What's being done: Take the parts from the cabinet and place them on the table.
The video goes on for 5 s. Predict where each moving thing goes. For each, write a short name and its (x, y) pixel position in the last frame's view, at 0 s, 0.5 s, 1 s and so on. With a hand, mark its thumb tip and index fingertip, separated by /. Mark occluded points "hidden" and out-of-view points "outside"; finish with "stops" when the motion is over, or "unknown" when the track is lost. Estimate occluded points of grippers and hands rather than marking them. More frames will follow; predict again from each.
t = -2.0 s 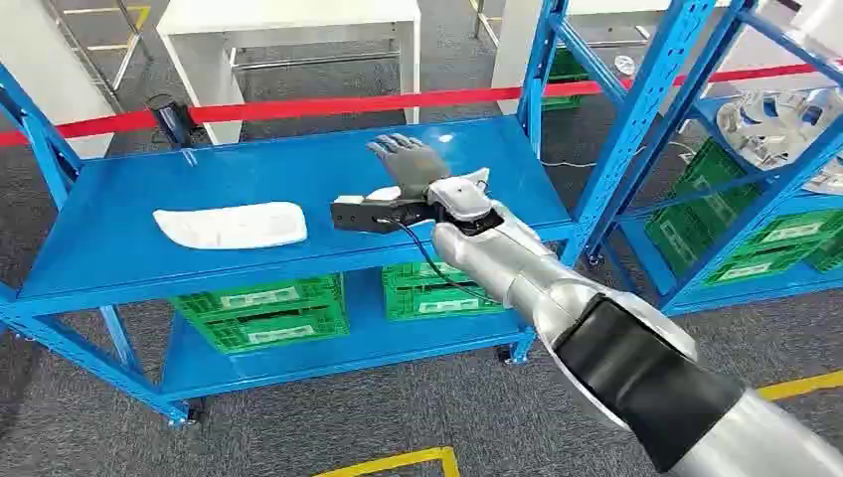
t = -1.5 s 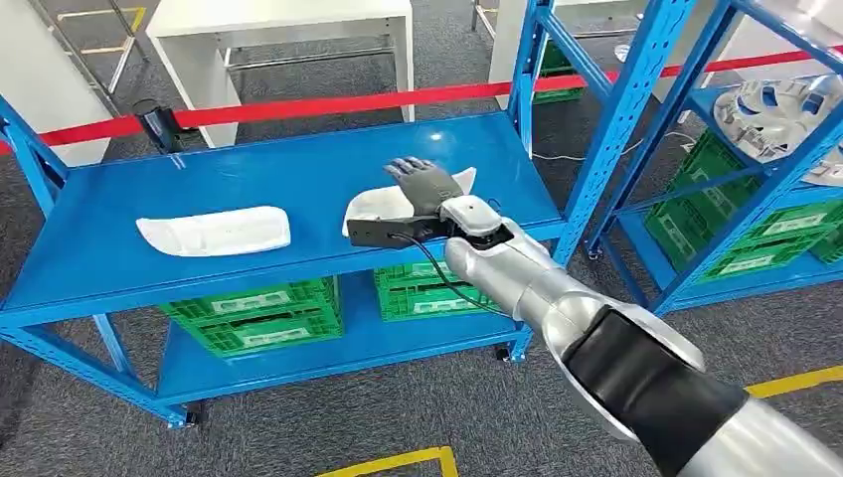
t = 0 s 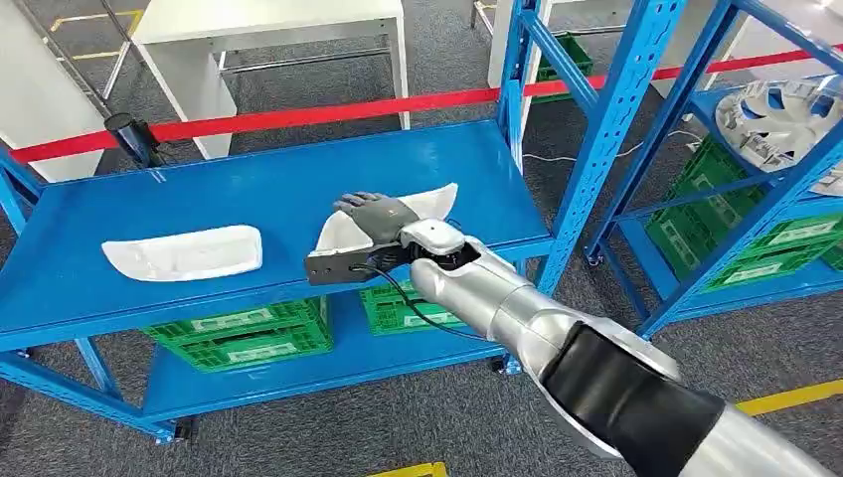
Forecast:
white curved plastic part: (383, 219) (390, 221) (394, 223) (399, 226) (402, 225) (346, 170) (248, 136) (312, 165) (368, 190) (399, 171) (415, 196)
right robot hand: (362, 237)/(335, 204) (375, 251)/(349, 222) (394, 248)/(382, 229) (398, 238)/(390, 221) (400, 238)/(394, 220) (358, 187)/(353, 163) (327, 169)/(323, 140) (377, 230)/(391, 200) (415, 267)/(442, 237) (440, 252)/(466, 224) (464, 266)/(482, 241)

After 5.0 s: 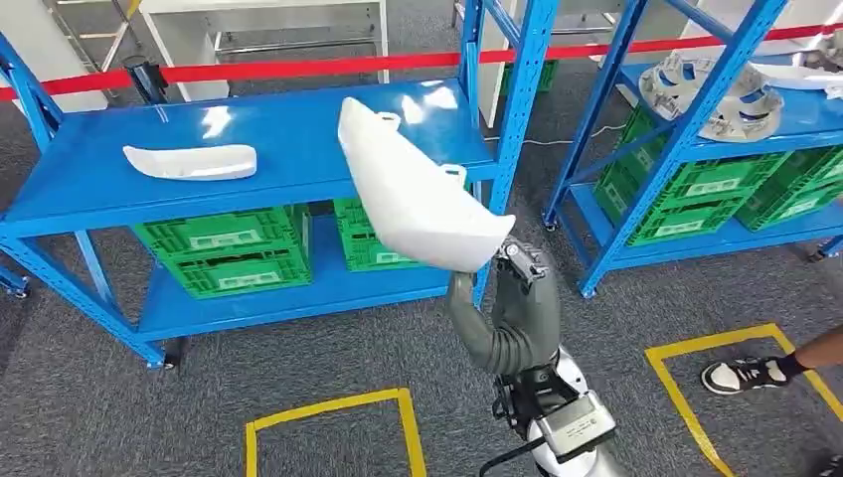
white curved plastic part: (415, 196) (439, 213) (409, 192) (396, 171) (397, 173) (398, 179) (399, 188) (403, 175) (392, 185) (372, 197) (361, 197)
right robot hand: (464, 266)/(482, 241) (481, 281)/(501, 257) (459, 258)/(473, 236) (449, 238)/(458, 215) (450, 239)/(456, 216) (451, 245)/(458, 222) (455, 253)/(459, 229) (457, 240)/(463, 215) (448, 244)/(454, 219) (425, 255)/(430, 229) (418, 255)/(422, 227)

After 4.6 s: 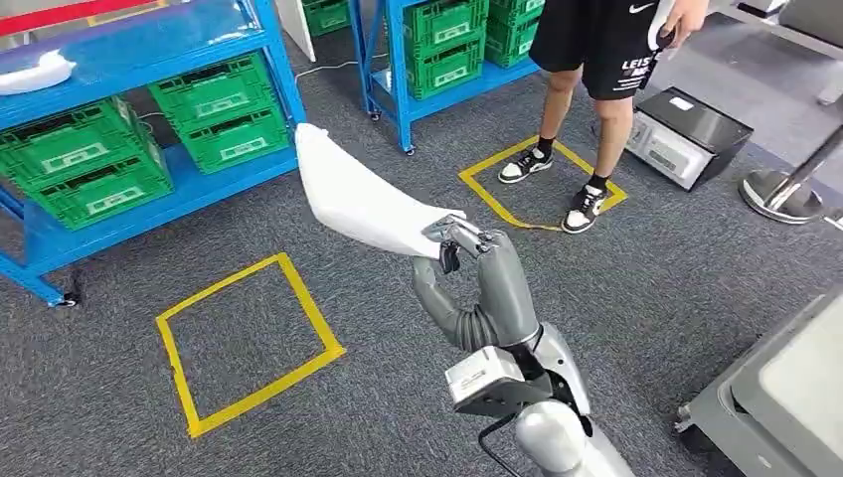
white curved plastic part: (367, 199) (359, 196) (351, 193) (342, 193) (352, 187) (375, 175) (396, 171) (393, 172) (403, 187) (399, 191) (386, 186)
right robot hand: (420, 257)/(424, 231) (418, 254)/(422, 226) (415, 251)/(419, 221) (411, 250)/(414, 221) (419, 245)/(422, 217) (438, 235)/(440, 208) (455, 232)/(459, 208) (454, 234)/(459, 207) (457, 248)/(462, 223) (454, 249)/(457, 223) (444, 240)/(448, 213)

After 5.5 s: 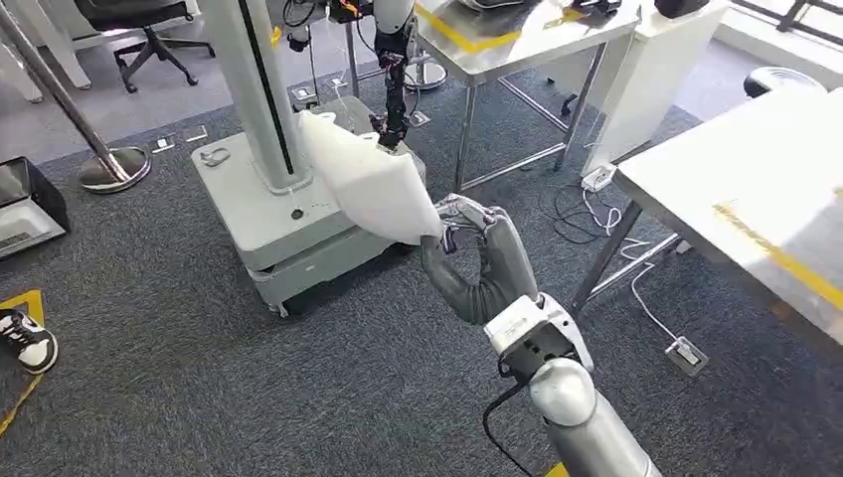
white curved plastic part: (367, 182) (379, 172) (391, 162) (403, 152) (405, 154) (407, 157) (418, 154) (415, 154) (413, 156) (416, 152) (423, 144)
right robot hand: (429, 235)/(433, 209) (439, 228)/(443, 203) (448, 222)/(452, 196) (457, 216)/(461, 190) (460, 218)/(464, 192) (462, 220)/(466, 195) (467, 220)/(474, 192) (465, 219)/(472, 192) (463, 219)/(470, 191) (465, 216)/(472, 188) (469, 212)/(477, 184)

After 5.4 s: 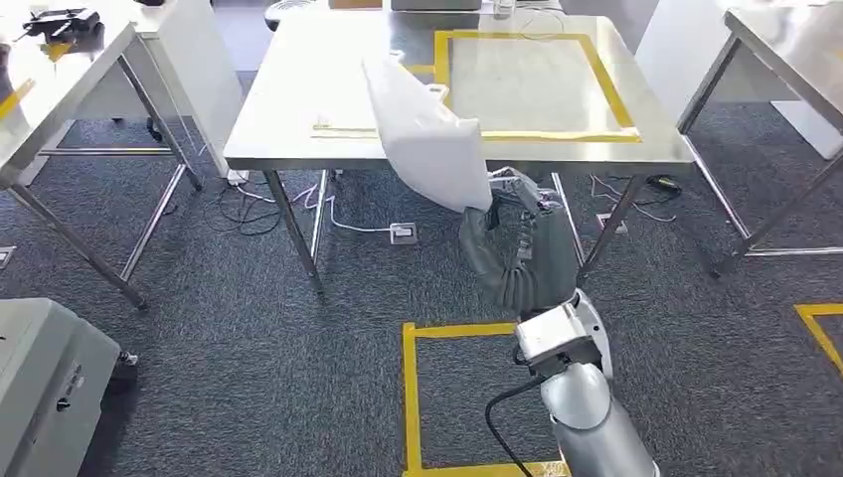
white curved plastic part: (428, 137) (428, 134) (428, 130) (430, 135) (426, 141) (424, 144) (415, 140) (404, 112) (454, 123) (519, 145) (533, 190)
right robot hand: (473, 208)/(481, 181) (472, 206)/(480, 180) (472, 203)/(479, 179) (473, 208)/(480, 183) (470, 212)/(476, 187) (468, 213)/(476, 188) (461, 206)/(469, 181) (439, 154)/(445, 130) (471, 145)/(477, 121) (518, 150)/(523, 126) (541, 161)/(550, 126)

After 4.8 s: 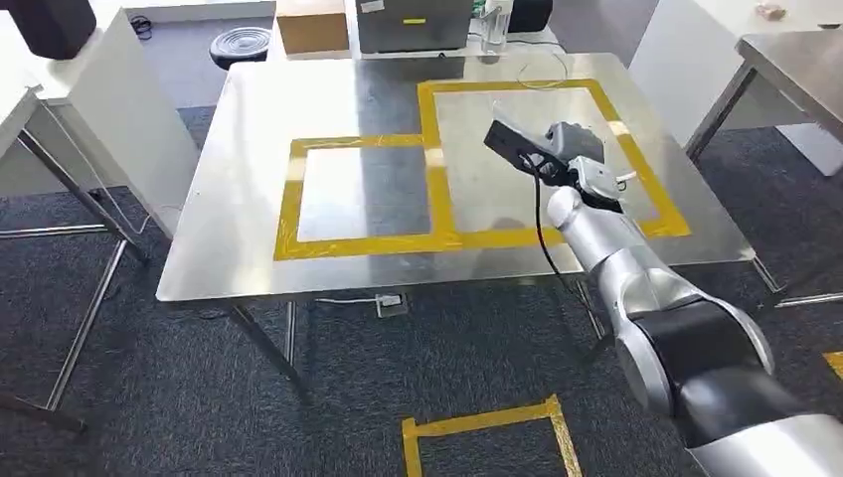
white curved plastic part: (558, 158) (515, 203) (491, 194) (467, 175) (463, 152) (452, 135) (440, 118) (437, 95) (433, 74) (424, 67) (425, 61)
right robot hand: (547, 153)/(551, 129) (524, 162)/(530, 119) (483, 131)/(483, 70) (464, 120)/(461, 14) (483, 197)/(478, 57) (499, 299)/(506, 209) (516, 402)/(534, 361) (503, 453)/(528, 414) (484, 470)/(508, 408) (495, 470)/(515, 419) (489, 465)/(518, 422)

